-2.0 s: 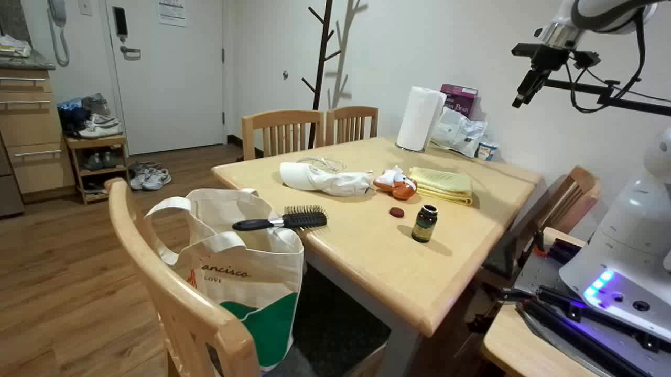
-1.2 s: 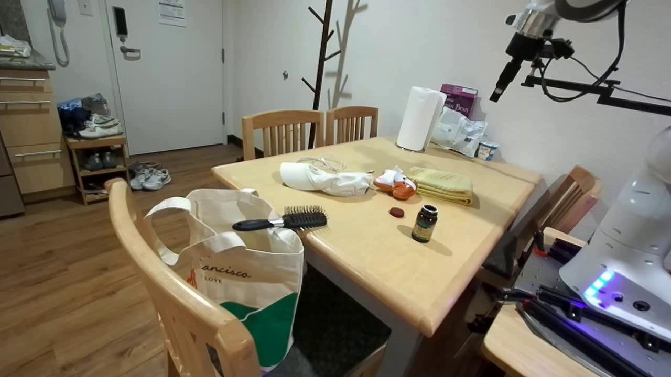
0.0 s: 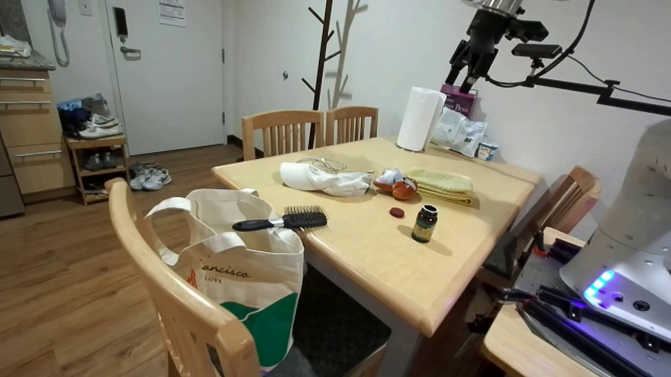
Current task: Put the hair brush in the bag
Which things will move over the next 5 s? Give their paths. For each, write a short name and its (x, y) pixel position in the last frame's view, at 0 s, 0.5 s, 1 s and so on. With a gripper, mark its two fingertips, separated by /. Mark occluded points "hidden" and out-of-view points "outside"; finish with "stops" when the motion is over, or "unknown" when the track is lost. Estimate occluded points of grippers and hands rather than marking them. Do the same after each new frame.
gripper: (449, 85)/(462, 93) (444, 82)/(458, 91) (405, 84)/(427, 94) (372, 107)/(395, 117) (336, 105)/(358, 120) (307, 168)/(331, 183) (294, 181)/(317, 197) (291, 197)/(307, 215) (281, 218)/(297, 238) (269, 221)/(287, 244) (263, 205)/(280, 229)

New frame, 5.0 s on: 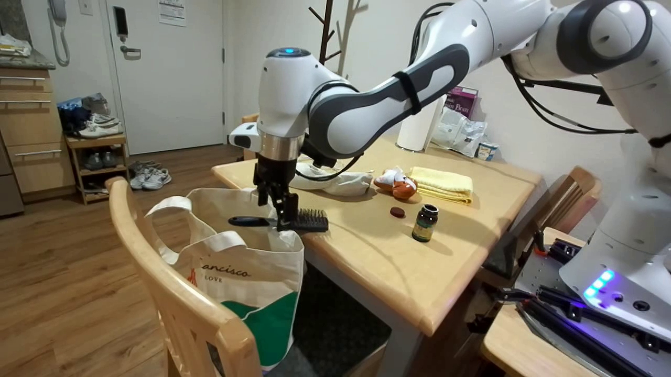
black hair brush: (283, 221) (283, 221) (283, 221) (281, 219) (266, 203) (241, 178) (221, 174) (201, 173) (191, 187) (204, 200) hidden
gripper: (263, 205)/(280, 229) (265, 207)/(281, 231) (262, 212)/(272, 235) (261, 219)/(265, 230) (251, 211)/(254, 218) (216, 160)/(222, 167) (203, 153)/(210, 160) (175, 167)/(182, 172) (168, 180)/(175, 187) (186, 192)/(193, 198) (205, 190)/(212, 195)

